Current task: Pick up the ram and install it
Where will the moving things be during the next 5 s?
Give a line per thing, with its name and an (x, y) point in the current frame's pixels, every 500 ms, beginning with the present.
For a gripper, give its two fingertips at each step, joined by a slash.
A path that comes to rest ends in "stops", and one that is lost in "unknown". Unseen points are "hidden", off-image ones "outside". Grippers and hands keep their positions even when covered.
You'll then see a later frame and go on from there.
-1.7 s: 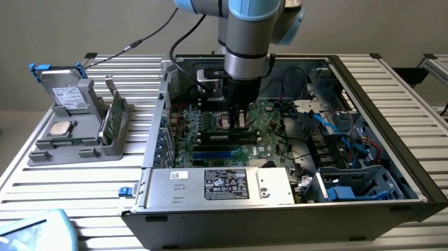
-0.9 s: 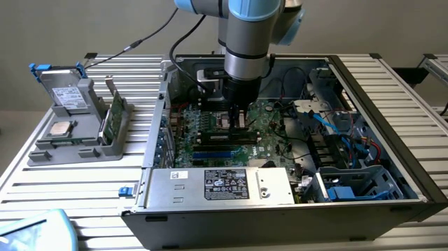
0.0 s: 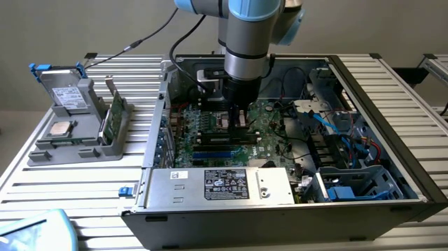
gripper: (232, 133)/(234, 141) (232, 130)/(234, 141) (232, 127)/(234, 138) (232, 125)/(234, 136) (232, 126)/(234, 136) (232, 130)/(233, 132) (233, 131)/(233, 131) (233, 131)/(233, 131) (234, 131)/(234, 131) (240, 131)/(240, 131) (246, 131)/(246, 131)

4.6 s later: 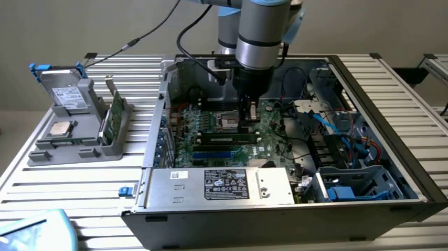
gripper: (242, 131)/(242, 131) (246, 131)/(246, 131) (245, 133)/(245, 133) (245, 133)/(245, 133) (245, 134)/(245, 134) (245, 134)/(245, 134) (244, 131)/(244, 131) (238, 131)/(238, 131) (231, 131)/(231, 132) (227, 132)/(227, 132) (226, 133)/(226, 133)

